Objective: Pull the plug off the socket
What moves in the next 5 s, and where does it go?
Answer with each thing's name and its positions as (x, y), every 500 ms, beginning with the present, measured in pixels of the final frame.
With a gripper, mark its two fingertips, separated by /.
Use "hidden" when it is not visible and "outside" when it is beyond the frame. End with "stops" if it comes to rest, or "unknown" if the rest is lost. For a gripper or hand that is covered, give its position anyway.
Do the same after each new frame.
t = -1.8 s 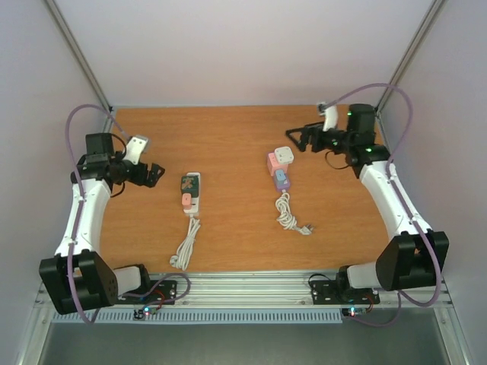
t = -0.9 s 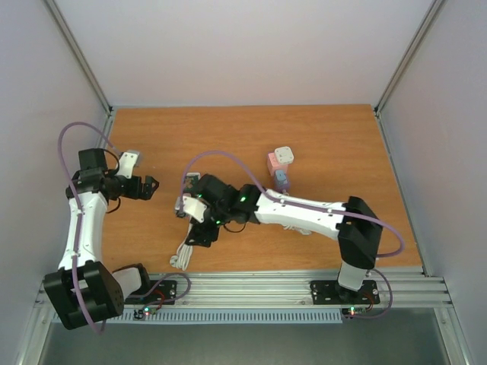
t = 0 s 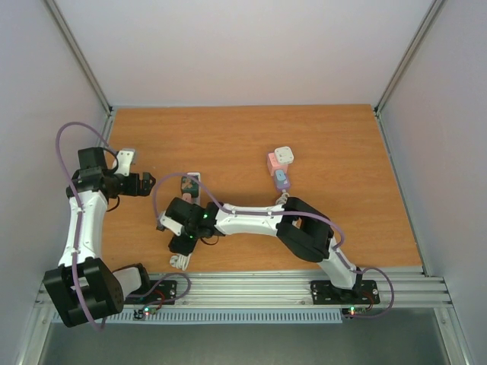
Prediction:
white power strip: (193, 194) (199, 192) (206, 188) (208, 187) (208, 187) (208, 187) (209, 195) (217, 216) (219, 224) (216, 225) (214, 225)
dark green cube plug: (189, 186) (196, 183) (202, 181) (204, 180) (204, 180) (204, 180) (206, 189) (215, 209) (218, 217) (215, 220) (214, 220)
small pink plug: (186, 201) hidden (215, 191) (215, 191) (215, 191) (215, 191) (218, 199) (229, 217) (233, 224) (231, 227) (229, 227)
robot's left gripper: (129, 177)/(155, 181) (130, 177)/(156, 181) (134, 177)/(159, 182) (135, 175)/(160, 182) (130, 169)/(156, 176) (133, 169)/(159, 177) (142, 168)/(164, 182) (174, 175)/(183, 201) (206, 197)/(204, 224) (211, 203)/(208, 227) (213, 209)/(211, 225)
robot's right gripper: (174, 252)/(175, 235) (195, 245)/(197, 228) (227, 218)/(231, 202) (218, 201)/(227, 178) (212, 201)/(221, 179) (211, 200)/(217, 184) (217, 206)/(220, 193) (232, 227)/(232, 213) (236, 235)/(234, 220) (232, 236)/(230, 221) (231, 235)/(229, 220)

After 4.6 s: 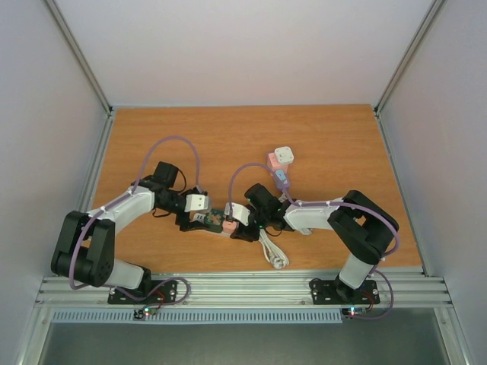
dark green cube plug: (215, 221) (213, 220) (212, 220) (212, 220) (212, 219) (212, 218) (213, 219) (213, 220) (212, 221) (212, 218) (203, 202)
robot's left gripper: (212, 204)/(209, 228) (213, 209)/(211, 225) (212, 209)/(209, 226) (211, 208)/(209, 226) (211, 208)/(209, 226) (211, 208)/(209, 225) (211, 208)/(210, 226) (210, 209)/(209, 227) (210, 209)/(208, 226) (210, 206)/(209, 224) (201, 193)/(202, 211)

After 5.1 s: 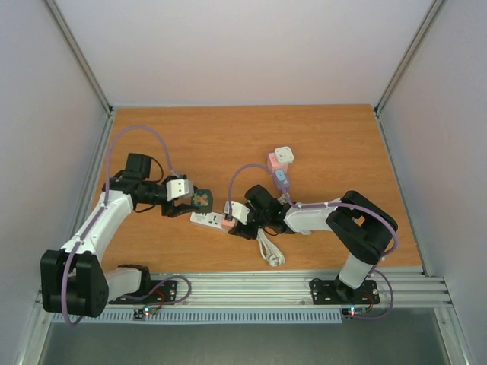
dark green cube plug: (202, 201) (184, 172) (161, 143) (149, 137) hidden (151, 138) stops
robot's left gripper: (198, 190)/(199, 208) (179, 162)/(183, 180) (156, 131)/(161, 148) (147, 124)/(149, 140) (146, 130)/(145, 145) (149, 123)/(146, 143) (153, 109)/(158, 135) (167, 126)/(180, 152) (193, 173)/(201, 199) (220, 207)/(217, 228) (228, 214)/(225, 231)
robot's right gripper: (230, 231)/(229, 216) (229, 235)/(228, 207) (225, 229)/(225, 199) (230, 229)/(230, 199) (231, 230)/(231, 199) (231, 230)/(232, 200) (231, 229)/(233, 199) (236, 233)/(237, 202) (241, 240)/(240, 209) (245, 242)/(244, 212) (244, 241)/(243, 213)

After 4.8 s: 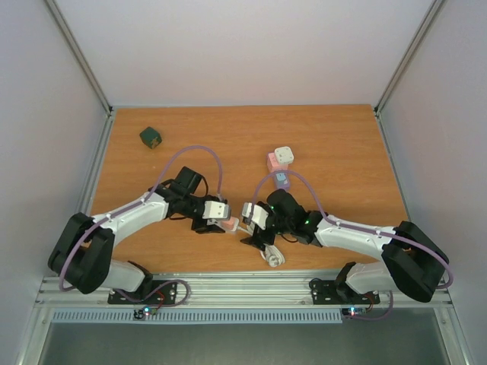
white power strip: (215, 220) (215, 220) (207, 221) stops
small pink plug: (228, 222) (228, 222) (220, 221) (219, 221) (218, 221) (214, 214) (189, 181) hidden hidden hidden hidden
robot's left gripper: (228, 214)/(225, 232) (227, 218)/(226, 227) (220, 217)/(219, 225) (219, 217)/(218, 225) (218, 215)/(217, 223) (214, 210)/(213, 218) (187, 171)/(189, 179) (177, 136)/(181, 143) (174, 125)/(178, 131) (176, 127)/(181, 135) (178, 128)/(189, 144)
robot's right gripper: (244, 241)/(243, 212) (239, 240)/(237, 214) (230, 235)/(228, 213) (225, 231)/(224, 214) (224, 228)/(223, 214) (224, 228)/(223, 214) (220, 227)/(219, 204) (216, 218)/(217, 191) (226, 217)/(229, 191) (231, 220)/(234, 193) (234, 221)/(238, 193)

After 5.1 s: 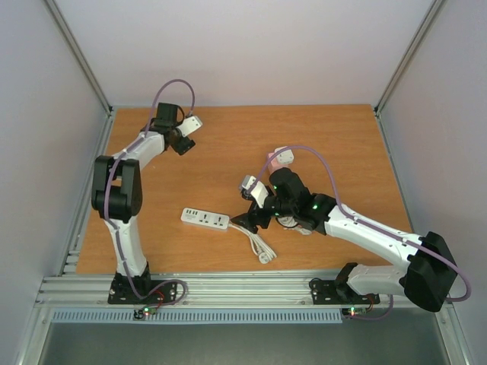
white power strip: (205, 218) (205, 218) (205, 218) (205, 218) (205, 218) (205, 218) (218, 219) (251, 215) (285, 210) (300, 211) (300, 211)
robot's left gripper: (178, 125)/(191, 144) (183, 145)/(196, 167) (195, 182)/(198, 205) (203, 202)/(201, 226) (202, 198)/(201, 221) (194, 185)/(199, 210) (193, 186)/(198, 211) (191, 185)/(198, 211) (191, 184)/(200, 210) (192, 179)/(201, 204) (190, 168)/(204, 191)
robot's right gripper: (234, 222)/(238, 193) (231, 220)/(235, 190) (235, 216)/(240, 188) (243, 204)/(251, 178) (243, 220)/(248, 197) (251, 247)/(251, 226) (267, 237)/(268, 228) (304, 225)/(305, 217) (342, 222)/(343, 212) (361, 221)/(360, 197) (342, 182)/(351, 157)

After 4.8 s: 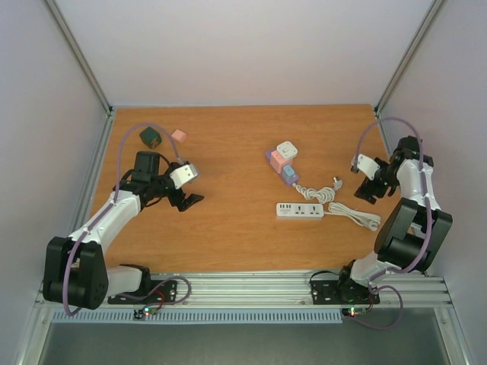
purple power strip with stacked plugs: (282, 163) (282, 163) (282, 163) (281, 163) (268, 168) (243, 184) (223, 207) (220, 211) (220, 213) (219, 215) (219, 217)
robot's left gripper: (192, 173)/(203, 197) (188, 163)/(203, 185) (185, 160)/(202, 182) (184, 161)/(201, 182) (181, 160)/(199, 181) (171, 158)/(190, 176) (183, 174)/(194, 193) (209, 190)/(214, 205) (214, 194)/(216, 205) (213, 198)/(214, 207) (213, 198)/(214, 206)
robot's right gripper: (359, 193)/(364, 166) (311, 178)/(320, 159) (288, 176)/(296, 163) (284, 173)/(289, 166) (279, 173)/(283, 167) (252, 191)/(253, 184) (236, 216)/(234, 209) (235, 218)/(233, 211) (235, 219)/(233, 211) (237, 228)/(232, 209) (231, 222)/(227, 200)

